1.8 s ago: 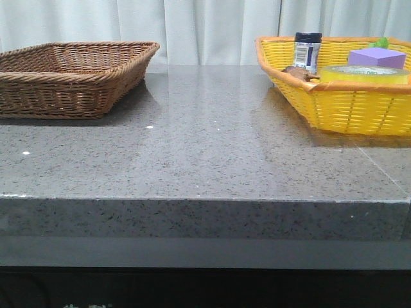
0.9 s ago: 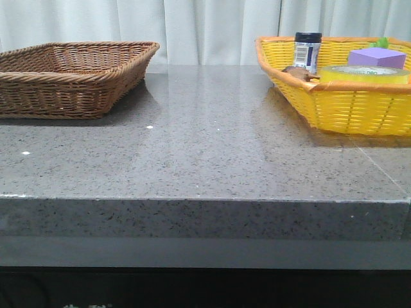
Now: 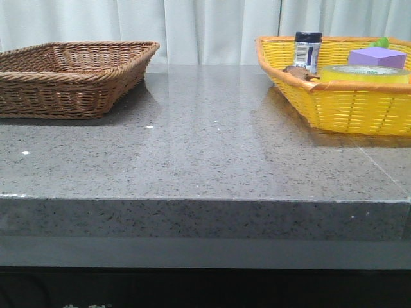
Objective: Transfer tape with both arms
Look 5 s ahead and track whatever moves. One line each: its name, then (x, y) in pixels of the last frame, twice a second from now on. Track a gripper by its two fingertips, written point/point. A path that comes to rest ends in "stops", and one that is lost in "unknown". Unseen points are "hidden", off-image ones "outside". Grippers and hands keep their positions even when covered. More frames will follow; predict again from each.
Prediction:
yellow tape roll: (364, 82) (364, 82) (364, 82) (364, 82) (364, 82) (364, 82) (362, 80) (362, 77) (364, 20) (231, 36) (195, 97)
robot's right gripper: outside outside outside outside outside (385, 25)/outside (375, 71)/(405, 77) (383, 72)/(398, 75) outside (244, 5)/(259, 8) (214, 86)/(228, 86)

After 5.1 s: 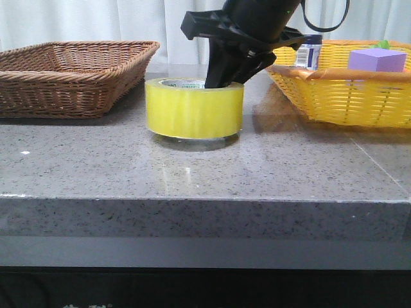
yellow tape roll: (194, 108) (195, 118) (195, 118) (195, 118) (195, 118) (195, 118) (195, 118) (195, 118) (195, 118) (195, 118) (197, 115)
robot's left gripper: outside outside outside outside outside outside outside (87, 21)/(139, 9) (135, 60)/(181, 53) (146, 99)/(190, 96) (157, 102)/(175, 101)
robot's right gripper: (215, 87)/(228, 87) (212, 88)/(231, 89) (214, 40)/(221, 41) outside outside outside stops

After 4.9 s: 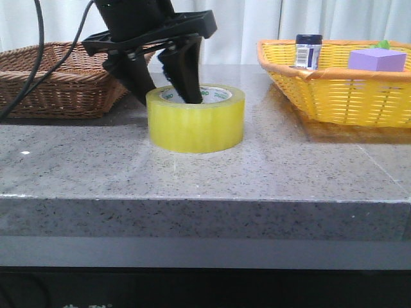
yellow tape roll: (195, 118) (204, 107) (148, 53) (83, 11) (53, 55) (58, 73) stops
robot's left gripper: (152, 102)/(182, 100) (161, 90)/(172, 89) outside outside (13, 42)/(24, 42) (16, 50)/(39, 50) (24, 36)/(25, 36) outside outside outside outside

